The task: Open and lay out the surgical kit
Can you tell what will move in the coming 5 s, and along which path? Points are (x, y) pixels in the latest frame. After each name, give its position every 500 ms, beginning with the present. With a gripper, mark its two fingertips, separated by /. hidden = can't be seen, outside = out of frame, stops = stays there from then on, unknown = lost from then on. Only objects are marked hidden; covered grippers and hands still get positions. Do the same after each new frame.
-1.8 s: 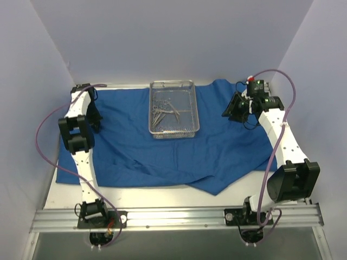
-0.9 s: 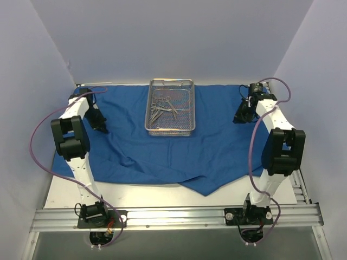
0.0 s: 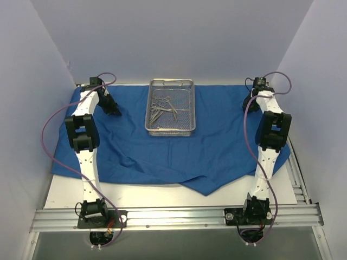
robot's left gripper: (122, 114)/(122, 114) (132, 126)/(132, 126) (131, 112)/(131, 112) (135, 118)/(135, 118) (141, 116)/(141, 116) (131, 116)/(135, 113) (121, 132)/(134, 124) (96, 150)/(106, 142) (90, 157)/(99, 150) (93, 158)/(96, 156) (88, 159)/(88, 159)
robot's right gripper: (245, 111)/(245, 111) (259, 108)/(259, 108) (247, 116)/(247, 116) (239, 125)/(239, 125) (248, 113)/(248, 113) (248, 120)/(252, 122) (211, 121)/(220, 123) (197, 130)/(206, 131) stops

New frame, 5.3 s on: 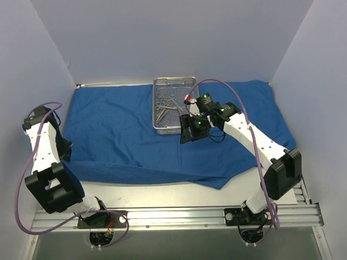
blue surgical drape: (172, 133) (171, 135) (171, 136) (166, 141) (166, 141) (166, 141) (166, 141) (166, 141) (166, 141) (162, 140) (159, 139)
robot's left gripper: (69, 161)/(69, 161) (61, 179)/(61, 179) (57, 191)/(61, 178) (66, 179)/(73, 165) (96, 138)/(106, 131) (113, 136)/(124, 132) (116, 138)/(126, 134) (114, 139)/(125, 134) (114, 139)/(124, 134) (111, 140)/(121, 135) (109, 141)/(119, 136)
robot's right gripper: (182, 142)/(191, 140) (176, 149)/(185, 145) (175, 151)/(183, 147) (178, 148)/(186, 144) (226, 132)/(236, 136) (263, 148)/(271, 156) (275, 157)/(284, 167) (266, 159)/(275, 168) (271, 161)/(271, 161) (260, 125)/(260, 125) (227, 111)/(228, 112)

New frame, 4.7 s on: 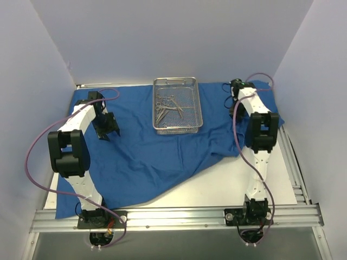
blue surgical drape: (159, 139) (159, 139) (159, 139) (158, 139) (158, 139) (158, 139) (162, 141) (167, 143) (172, 145) (173, 146) (175, 146)
robot's left gripper: (110, 140)/(120, 135) (109, 142)/(119, 137) (109, 142)/(119, 137) (109, 142)/(119, 137) (109, 141)/(119, 136) (109, 141)/(119, 136) (108, 140)/(119, 135) (110, 139)/(120, 134) (108, 142)/(117, 136) (105, 142)/(115, 136) (103, 142)/(113, 136)
robot's right gripper: (235, 121)/(236, 121) (225, 109)/(232, 113) (242, 123)/(252, 128) (224, 119)/(234, 124) (213, 110)/(222, 114) (221, 112)/(228, 116) (240, 122)/(240, 122) (294, 157)/(294, 157) (308, 165)/(308, 165) (306, 163)/(309, 166) (298, 152)/(309, 163)

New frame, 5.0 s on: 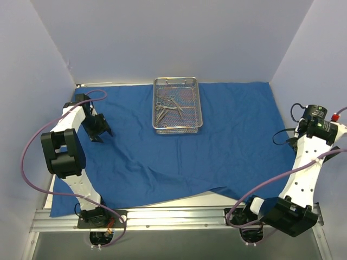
robot's left gripper: (103, 142)/(113, 136) (96, 147)/(103, 141) (90, 158)/(92, 156) (85, 176)/(85, 176) (76, 180)/(76, 180) (105, 152)/(105, 152) (126, 159)/(126, 159) (112, 166)/(112, 166) (116, 130)/(116, 130) (113, 132)/(113, 132) (115, 126)/(115, 126)
robot's right gripper: (299, 154)/(311, 165) (227, 131)/(232, 133) (184, 147)/(188, 147) (180, 147)/(183, 146) (181, 143)/(184, 143) (187, 142)/(190, 142) (190, 142)/(192, 142) (191, 142)/(193, 142) (201, 129)/(202, 130) (212, 127)/(212, 127) (214, 126)/(214, 126)

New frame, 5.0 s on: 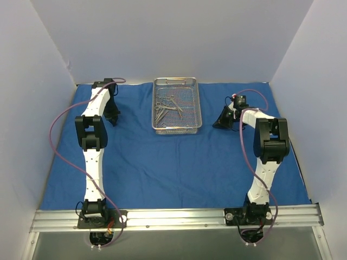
wire mesh instrument tray: (176, 106) (176, 106) (175, 106) (175, 106) (174, 106) (174, 106) (174, 107) (142, 116) (116, 136) (109, 143) (106, 144)
robot's left gripper: (115, 126)/(115, 126) (108, 127)/(108, 126) (109, 119)/(119, 113) (126, 117)/(136, 112) (147, 111)/(156, 107) (153, 110)/(156, 109) (153, 110)/(153, 110) (118, 120)/(119, 120) (90, 142)/(91, 142) (84, 156)/(84, 156) (83, 160)/(83, 160)
robot's right gripper: (214, 126)/(214, 126) (214, 120)/(217, 122) (199, 107)/(211, 110) (196, 100)/(207, 103) (194, 108)/(201, 109) (195, 107)/(197, 107) (194, 107)/(195, 107) (166, 115)/(167, 115) (139, 133)/(141, 133) (130, 137)/(131, 136) (127, 139)/(128, 138)

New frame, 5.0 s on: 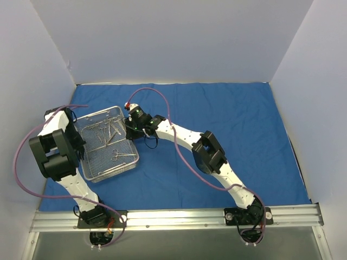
robot's left gripper: (83, 160)/(83, 160) (77, 160)/(82, 157) (68, 143)/(80, 134) (108, 107)/(112, 106) (145, 110)/(145, 110) (142, 110)/(143, 110) (106, 121)/(122, 115) (77, 140)/(95, 130) (69, 159)/(84, 147) (78, 153)/(94, 144) (105, 146)/(112, 143)
robot's right gripper: (127, 139)/(128, 138) (125, 141)/(127, 140) (128, 146)/(139, 143) (184, 101)/(185, 101) (191, 109)/(191, 109) (195, 115)/(195, 115) (195, 103)/(196, 104) (156, 117)/(167, 116) (134, 138)/(146, 135) (151, 130)/(167, 125) (167, 120)/(177, 119)

